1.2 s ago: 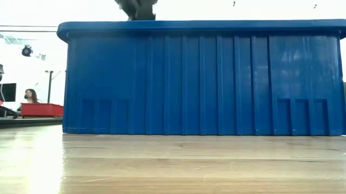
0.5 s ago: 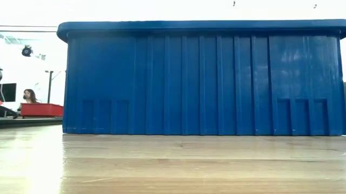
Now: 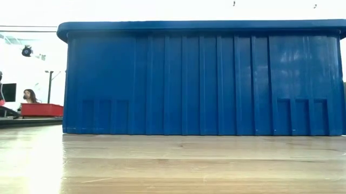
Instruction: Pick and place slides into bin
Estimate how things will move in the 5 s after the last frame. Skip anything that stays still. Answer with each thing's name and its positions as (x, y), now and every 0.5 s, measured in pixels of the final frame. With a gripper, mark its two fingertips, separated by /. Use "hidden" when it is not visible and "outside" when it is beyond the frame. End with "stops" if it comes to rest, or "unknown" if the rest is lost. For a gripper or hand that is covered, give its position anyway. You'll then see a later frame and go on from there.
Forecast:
left gripper: outside (68, 0)/(51, 6) (70, 0)/(48, 18) (77, 6)/(55, 37) (80, 10)/(63, 46) (80, 10)/(65, 48) stops
right gripper: outside outside outside outside outside outside outside (269, 0)/(275, 13) (276, 0)/(288, 31) (279, 5)/(292, 43) (278, 8)/(292, 46)

